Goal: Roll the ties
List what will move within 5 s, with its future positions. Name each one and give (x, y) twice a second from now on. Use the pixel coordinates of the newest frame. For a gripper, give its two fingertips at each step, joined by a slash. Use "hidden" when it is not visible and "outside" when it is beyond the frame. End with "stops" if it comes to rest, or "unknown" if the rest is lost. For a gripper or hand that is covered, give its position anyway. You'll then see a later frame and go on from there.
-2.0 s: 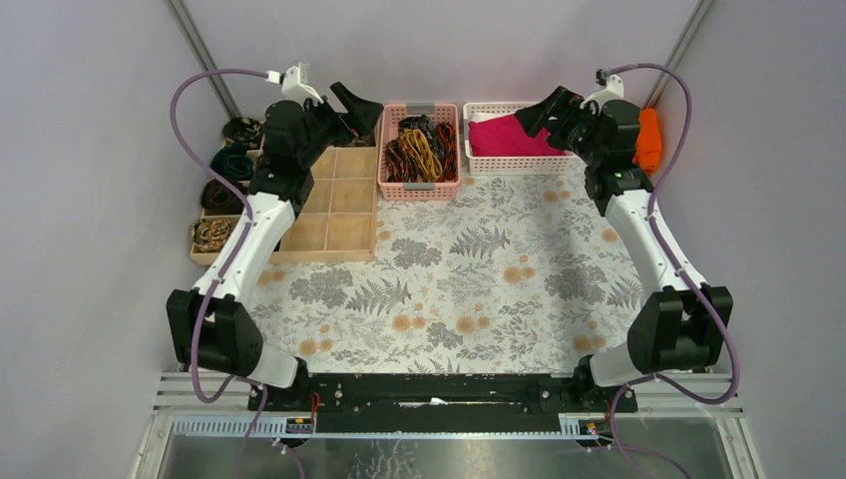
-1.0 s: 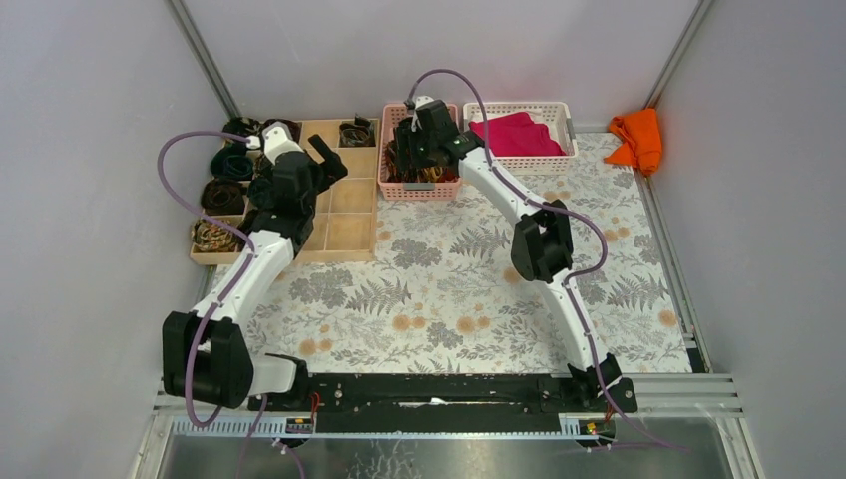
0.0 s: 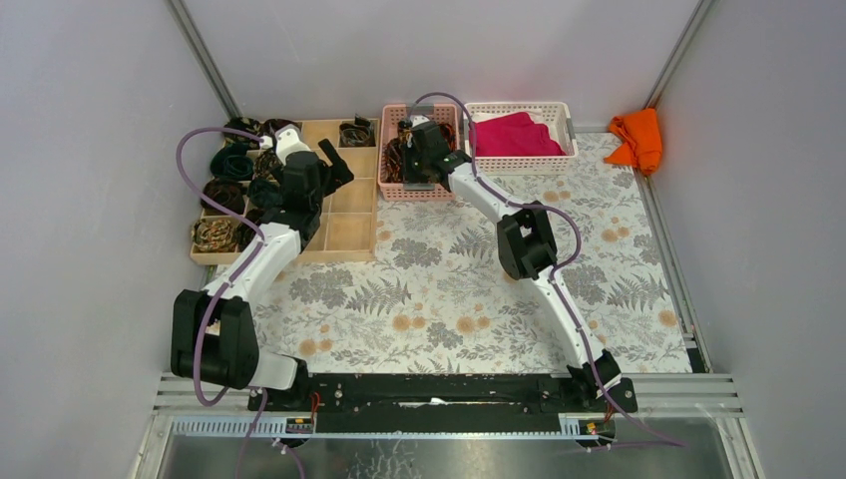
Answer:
red and orange plaid tie: (398, 160) (417, 145) (436, 130) (531, 190) (505, 184) (487, 182) (470, 180) (461, 179) (466, 180) (472, 186) (470, 190)
robot's left gripper: (310, 178)/(341, 162) (312, 177)/(343, 161) (338, 170)/(367, 158) (384, 178)/(415, 174) (414, 202)/(442, 201) (445, 215)/(455, 205) (471, 229)/(469, 230) (475, 248)/(474, 248) (474, 240)/(474, 240) (419, 202)/(419, 202) (390, 181)/(390, 181)
robot's right gripper: (400, 176)/(400, 176) (400, 142)/(400, 142) (434, 124)/(434, 124) (522, 128)/(522, 128) (505, 161)/(505, 161) (478, 152)/(478, 152) (459, 148)/(459, 148) (447, 141)/(447, 141) (452, 138)/(452, 138) (486, 173)/(486, 173) (501, 216)/(501, 216)

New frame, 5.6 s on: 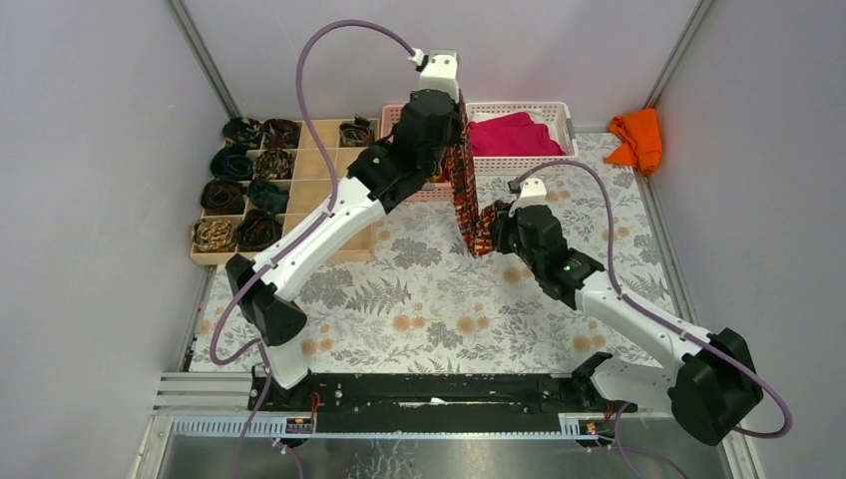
red and orange plaid tie: (468, 195) (469, 188) (472, 179) (460, 184) (441, 211) (440, 218) (434, 225) (427, 231) (425, 223) (415, 206) (443, 187)
robot's left gripper: (447, 108)/(447, 108) (457, 98)/(457, 98) (470, 66)/(470, 66) (433, 36)/(433, 36) (445, 49)/(445, 49) (440, 36)/(440, 36) (409, 16)/(409, 16) (399, 10)/(399, 10) (397, 9)/(397, 9) (383, 7)/(383, 7) (384, 19)/(384, 19)
robot's right gripper: (490, 225)/(497, 224) (478, 230)/(505, 226) (472, 229)/(497, 225) (483, 190)/(509, 189) (458, 169)/(481, 168) (421, 219)/(437, 216) (442, 271)/(458, 268) (434, 267)/(458, 256) (413, 252)/(439, 238) (428, 240)/(431, 239) (465, 217)/(465, 217)

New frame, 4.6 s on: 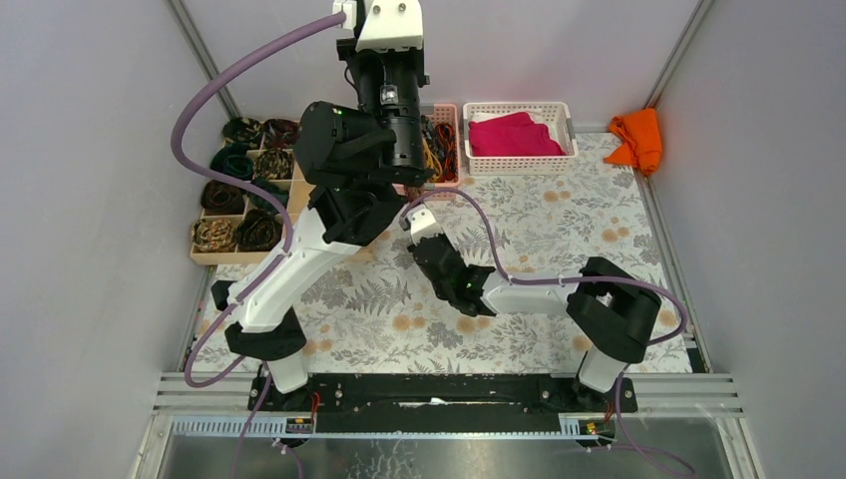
red and orange plaid tie: (412, 201) (452, 182) (480, 186) (501, 203) (507, 206) (495, 208) (485, 206) (489, 207) (495, 210) (500, 215) (499, 216)
robot's left gripper: (382, 8)/(382, 8) (391, 27)/(391, 27) (447, 121)/(447, 121) (410, 158)/(410, 158) (409, 169)/(409, 169) (389, 172)/(389, 172) (377, 191)/(377, 191) (364, 189)/(364, 189) (358, 197)/(358, 197) (361, 206)/(361, 206) (373, 221)/(373, 221)
robot's right gripper: (431, 235)/(431, 235) (489, 208)/(489, 208) (568, 197)/(568, 197) (597, 204)/(597, 204) (599, 175)/(599, 175) (542, 207)/(542, 207) (509, 221)/(532, 216) (540, 215)/(540, 215) (573, 218)/(573, 218) (591, 199)/(591, 199) (574, 185)/(582, 189)

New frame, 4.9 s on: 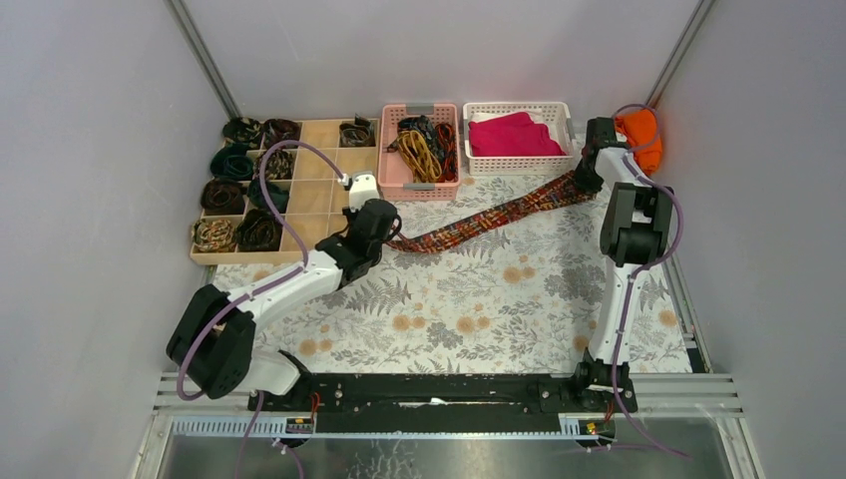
robot's right gripper: (577, 188)/(585, 191) (568, 176)/(578, 182) (569, 174)/(576, 178) (568, 177)/(568, 177) (571, 174)/(571, 174) (572, 181)/(576, 183) (569, 183)/(572, 185) (568, 183)/(568, 183) (575, 186)/(575, 186) (573, 190)/(583, 196) (567, 200)/(581, 208)

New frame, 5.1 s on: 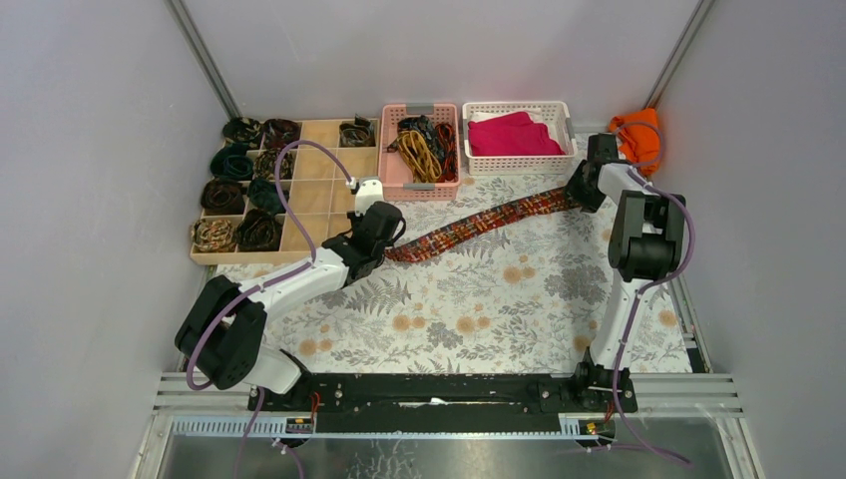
red and orange plaid tie: (498, 216) (498, 216) (511, 222) (536, 236) (544, 247) (540, 248) (535, 250) stops
robot's left gripper: (373, 228)/(373, 228) (373, 228)/(373, 228) (381, 233)/(381, 233) (410, 254)/(410, 254) (402, 279)/(403, 279) (387, 283)/(407, 282) (393, 272)/(395, 272) (397, 249)/(397, 249) (398, 271)/(398, 271) (383, 288)/(383, 288) (379, 284)/(379, 284)
robot's right gripper: (567, 200)/(581, 209) (572, 198)/(579, 202) (583, 201)/(584, 201) (638, 225)/(638, 225) (640, 226)/(640, 227) (636, 223)/(639, 226) (600, 184)/(613, 191) (507, 233)/(507, 233) (483, 282)/(483, 282) (475, 285)/(475, 285) (474, 280)/(474, 280)

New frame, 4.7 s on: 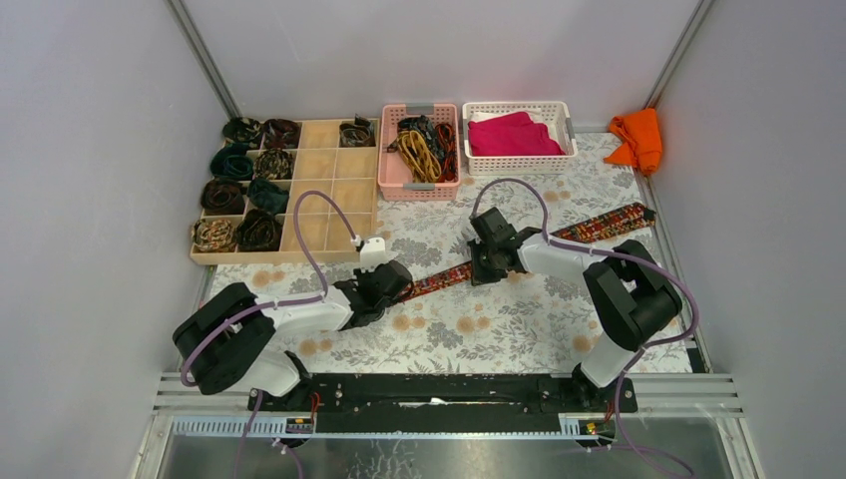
robot's left gripper: (384, 288)/(384, 288) (366, 248)/(371, 247) (295, 241)/(301, 237) (290, 249)/(297, 245) (300, 249)/(304, 246) (340, 248)/(340, 248) (363, 254)/(363, 254) (373, 254)/(373, 254) (386, 257)/(386, 257) (396, 262)/(396, 262) (401, 263)/(401, 263)
robot's right gripper: (473, 283)/(473, 283) (467, 271)/(467, 271) (386, 291)/(395, 283) (381, 303)/(390, 294) (385, 300)/(390, 296) (390, 294)/(393, 292) (400, 292)/(402, 292) (400, 284)/(402, 284) (413, 290)/(415, 290) (426, 288)/(429, 288) (426, 283)/(436, 282)

